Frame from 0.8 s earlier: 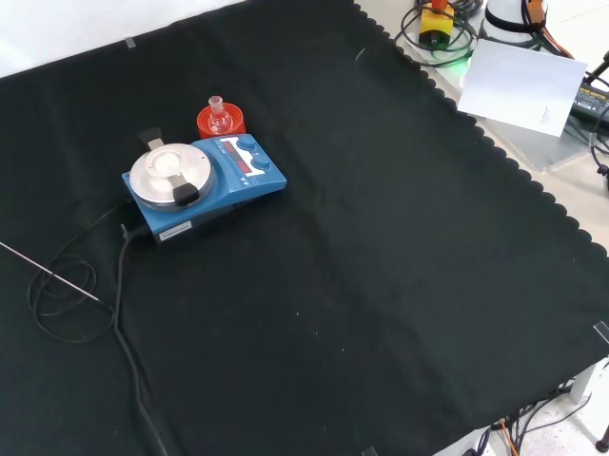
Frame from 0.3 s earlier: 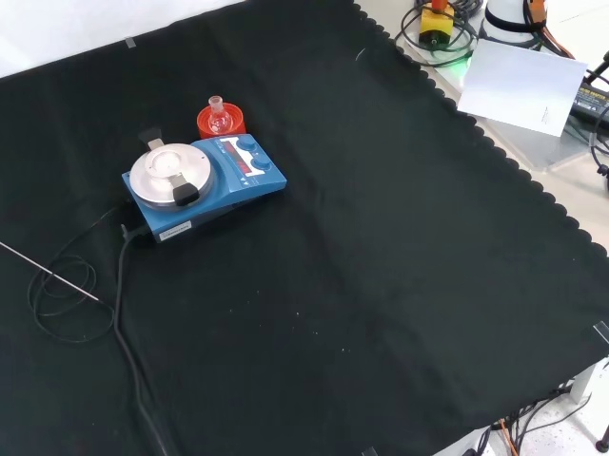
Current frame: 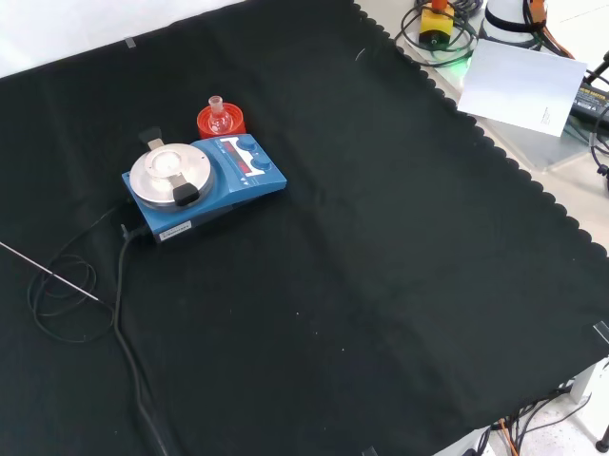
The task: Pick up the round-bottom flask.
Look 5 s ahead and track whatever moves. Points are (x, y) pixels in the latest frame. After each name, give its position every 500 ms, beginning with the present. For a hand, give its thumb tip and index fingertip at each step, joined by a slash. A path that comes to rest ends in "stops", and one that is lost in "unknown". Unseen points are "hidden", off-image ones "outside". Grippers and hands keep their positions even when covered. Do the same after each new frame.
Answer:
white five-fingered robot hand: outside outside outside outside (234, 23)/(188, 12) (226, 36)/(183, 26) (224, 56)/(182, 45) (222, 75)/(181, 63) (222, 89)/(182, 77) (226, 96)/(186, 86) (230, 103)/(190, 94)

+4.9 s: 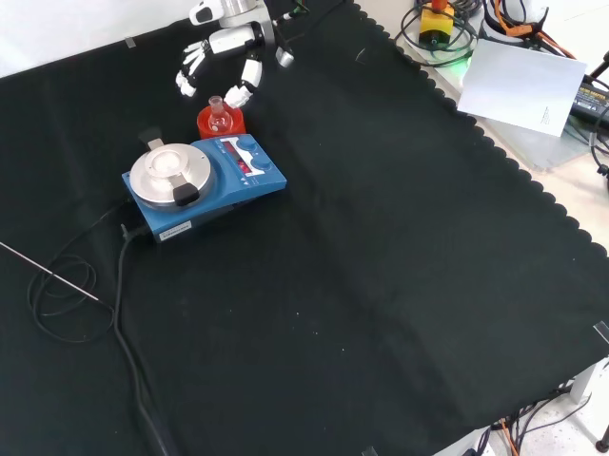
small glass round-bottom flask: (219, 116) (219, 116) (219, 116) (219, 116) (219, 116) (218, 115) (218, 115) (217, 116) (217, 113) (216, 102) (215, 96)
white five-fingered robot hand: (229, 102)/(189, 92) (230, 107)/(193, 99) (229, 109)/(195, 100) (228, 110)/(197, 100) (226, 109)/(198, 99) (223, 107)/(199, 98) (221, 108)/(201, 100) (221, 111)/(202, 102) (222, 109)/(203, 98) (224, 98)/(205, 86) (225, 91)/(206, 78)

